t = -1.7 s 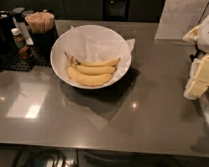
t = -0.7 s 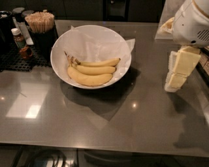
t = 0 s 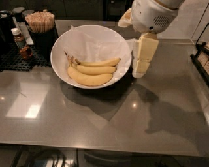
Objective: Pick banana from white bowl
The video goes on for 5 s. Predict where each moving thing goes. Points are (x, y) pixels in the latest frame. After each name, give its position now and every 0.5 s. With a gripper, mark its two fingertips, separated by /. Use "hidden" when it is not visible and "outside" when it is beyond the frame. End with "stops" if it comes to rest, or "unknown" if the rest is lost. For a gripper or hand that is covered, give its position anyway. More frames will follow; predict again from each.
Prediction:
robot gripper: (137, 76)/(119, 25) (123, 72)/(110, 26) (116, 73)/(105, 30) (112, 77)/(103, 35) (109, 77)/(101, 39) (107, 73)/(100, 46) (103, 63)/(100, 56) (103, 60)/(100, 58) (104, 66)/(100, 53) (105, 71)/(100, 49) (105, 67)/(100, 51)

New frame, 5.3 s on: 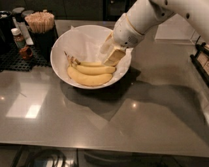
robot gripper: (105, 64)/(101, 52) (107, 65)/(103, 52) (109, 66)/(106, 52) (110, 63)/(107, 48) (111, 60)/(108, 44) (110, 59)/(108, 42) (109, 59)/(105, 43) (107, 61)/(104, 46) (108, 65)/(106, 50) (112, 66)/(111, 53) (112, 64)/(111, 51)

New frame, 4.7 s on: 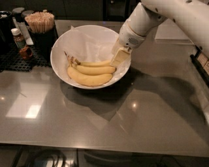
robot gripper: (113, 66)/(112, 53) (112, 63)/(111, 50) (111, 64)/(110, 52) (112, 66)/(110, 56) (112, 66)/(110, 58) (111, 67)/(110, 58) (110, 72)/(110, 52) (110, 70)/(110, 54) (110, 68)/(109, 58) stops

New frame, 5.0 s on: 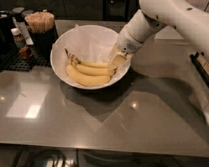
slender yellow banana: (97, 65) (97, 65) (97, 65) (97, 65) (98, 65) (98, 65) (99, 64) (102, 64) (104, 64) stops
paper-lined white bowl: (91, 57) (91, 57) (91, 57) (91, 57) (91, 57) (91, 57) (92, 57) (95, 56) (97, 56) stops
short yellow banana: (93, 71) (93, 71) (93, 71) (93, 71) (93, 71) (93, 71) (94, 70) (96, 70) (99, 70) stops
plump long-stemmed banana: (85, 78) (85, 78) (85, 78) (85, 78) (85, 78) (85, 78) (86, 77) (89, 76) (91, 76) stops
robot gripper: (110, 68)/(109, 57) (111, 67)/(109, 59) (110, 68)/(109, 57) (110, 68)/(109, 56) (111, 70)/(110, 56) (112, 72)/(111, 55) (113, 73)/(112, 59) (116, 72)/(114, 60) (119, 72)/(117, 60) (121, 70)/(119, 60) (121, 67)/(119, 58)

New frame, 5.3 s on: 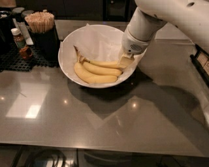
slender yellow banana: (105, 64) (104, 63) (101, 61) (100, 62) (100, 63) (101, 63) (101, 63) (100, 63) (100, 66) stops
robot gripper: (121, 66)/(119, 58) (117, 62)/(114, 54) (109, 55)/(106, 47) (109, 64)/(106, 55) (112, 74)/(110, 63) (114, 75)/(111, 64) (113, 75)/(111, 64) (112, 77)/(111, 60) (113, 87)/(115, 49) (113, 83)/(116, 45) (110, 70)/(114, 43)

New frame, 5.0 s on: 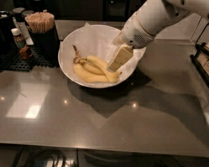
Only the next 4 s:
slender yellow banana: (100, 66) (100, 66) (100, 66) (100, 66) (100, 66) (104, 66) (109, 66) (109, 61) (104, 54)
paper-lined white bowl: (98, 56) (98, 56) (98, 56) (98, 56) (98, 56) (100, 57) (101, 59) stops
plump long-stemmed banana: (91, 77) (91, 77) (91, 77) (91, 77) (91, 77) (94, 78) (97, 79) stops
robot gripper: (110, 70)/(114, 43) (102, 62)/(104, 41) (95, 63)/(100, 43) (95, 67)/(102, 49) (97, 72)/(104, 56) (101, 71)/(106, 58) (106, 70)/(110, 56) (104, 65)/(106, 49) (97, 59)/(99, 38)

